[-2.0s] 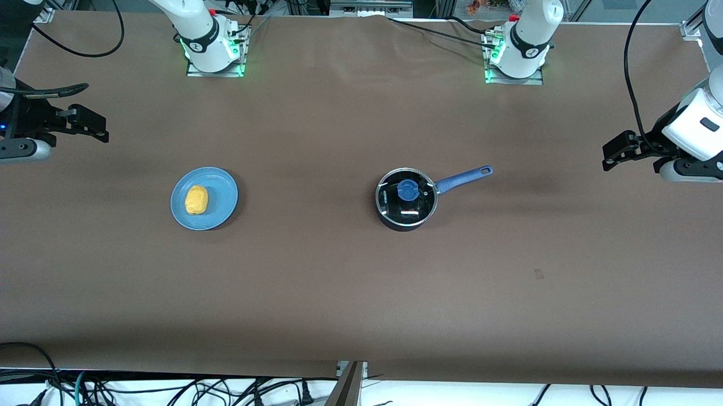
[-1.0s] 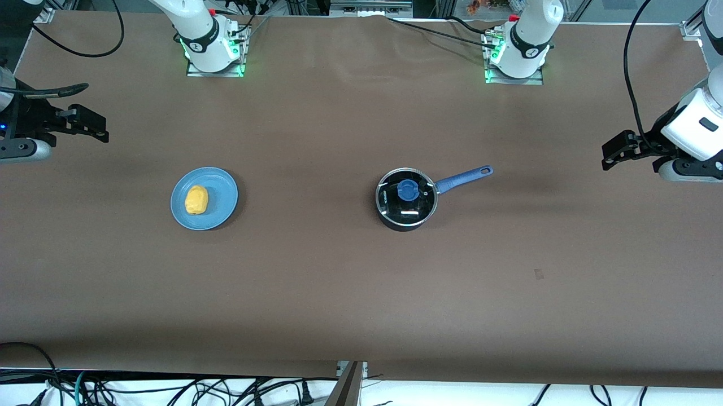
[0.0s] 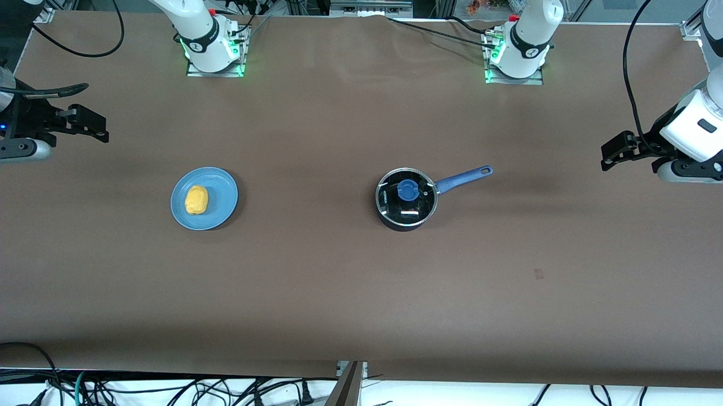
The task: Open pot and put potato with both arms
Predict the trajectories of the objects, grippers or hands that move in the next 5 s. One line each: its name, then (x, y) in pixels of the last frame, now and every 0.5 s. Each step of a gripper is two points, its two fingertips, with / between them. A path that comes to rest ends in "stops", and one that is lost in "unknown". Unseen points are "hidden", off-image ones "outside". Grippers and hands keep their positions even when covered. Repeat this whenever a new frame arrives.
robot's left gripper: (604, 166)/(651, 168) (604, 166)/(650, 168) (567, 173)/(611, 178) (548, 180)/(587, 185) (491, 169)/(527, 170) (419, 175)/(453, 171) (391, 177)/(421, 170) (390, 185)/(420, 179) (391, 187)/(419, 180) (396, 190)/(416, 186) (400, 191)/(413, 188)
robot's right gripper: (57, 142)/(105, 138) (57, 142)/(105, 138) (70, 150)/(116, 146) (79, 158)/(123, 154) (114, 192)/(152, 189) (146, 211)/(179, 208) (174, 208)/(204, 210) (184, 204)/(212, 206) (185, 202)/(213, 204) (191, 203)/(209, 204) (187, 207)/(206, 208)

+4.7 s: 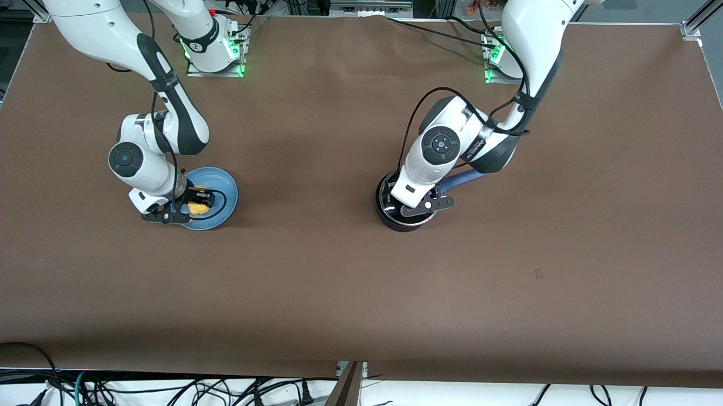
yellow potato: (198, 201) (213, 206) (229, 211) (310, 197) (388, 192) (399, 198) (407, 200) (413, 201) stops
glass lid with blue knob: (408, 196) (416, 197) (423, 197) (498, 191) (557, 186) (562, 196) (556, 203) (550, 209) stops
robot's left gripper: (398, 191)/(414, 187) (399, 193)/(412, 190) (415, 190)/(429, 188) (495, 183)/(510, 185) (559, 177)/(574, 181) (557, 186)/(571, 189) (549, 195)/(562, 198) (550, 204)/(580, 212) (577, 202)/(614, 211) (586, 181)/(629, 192) (570, 166)/(614, 177)
robot's right gripper: (191, 203)/(209, 205) (183, 209)/(202, 210) (218, 211)/(238, 210) (300, 197)/(321, 199) (386, 188)/(405, 191) (396, 197)/(414, 199) (380, 203)/(409, 207) (338, 208)/(372, 209) (222, 216)/(262, 209) (110, 173)/(156, 170) (78, 133)/(127, 132)

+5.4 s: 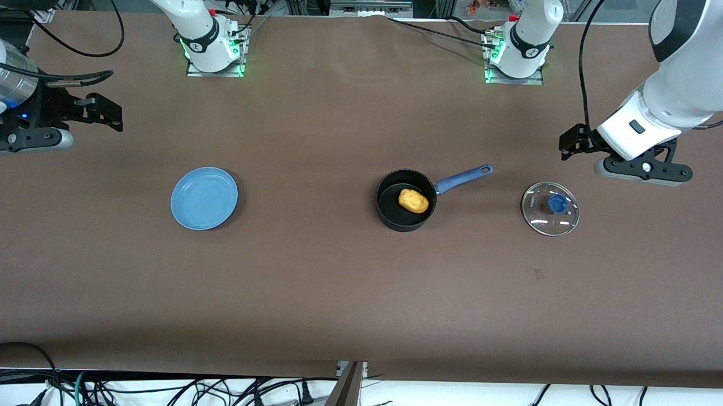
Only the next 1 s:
robot's left gripper: (564, 156)/(609, 162) (567, 149)/(611, 154) (583, 151)/(628, 154)

